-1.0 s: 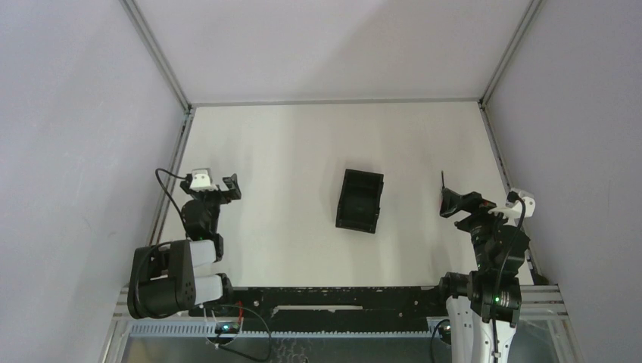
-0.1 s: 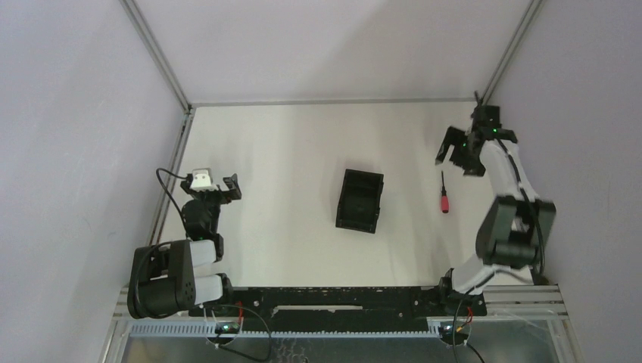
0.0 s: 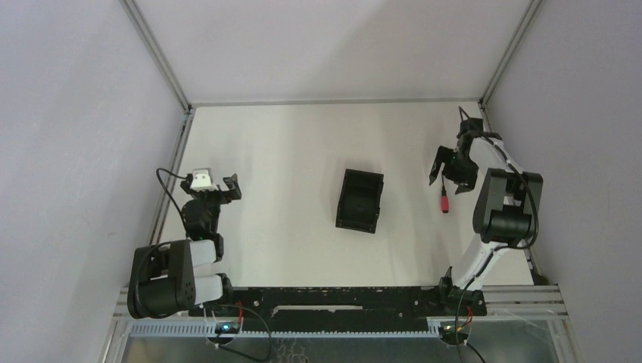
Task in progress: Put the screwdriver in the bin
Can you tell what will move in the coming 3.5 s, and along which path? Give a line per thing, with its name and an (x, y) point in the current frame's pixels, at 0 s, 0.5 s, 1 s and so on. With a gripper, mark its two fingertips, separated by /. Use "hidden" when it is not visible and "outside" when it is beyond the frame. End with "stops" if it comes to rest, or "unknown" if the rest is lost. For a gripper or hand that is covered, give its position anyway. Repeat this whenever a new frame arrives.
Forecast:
red-handled screwdriver: (443, 195) (439, 195) (443, 185) (408, 186) (361, 193) (362, 202) stops
right gripper: (430, 183)/(456, 194) (437, 194)/(443, 196) (439, 185)/(445, 186) (405, 185)/(411, 185) (358, 193)/(364, 192) (358, 200)/(364, 198) (354, 190)/(370, 187) (360, 180)/(379, 178)

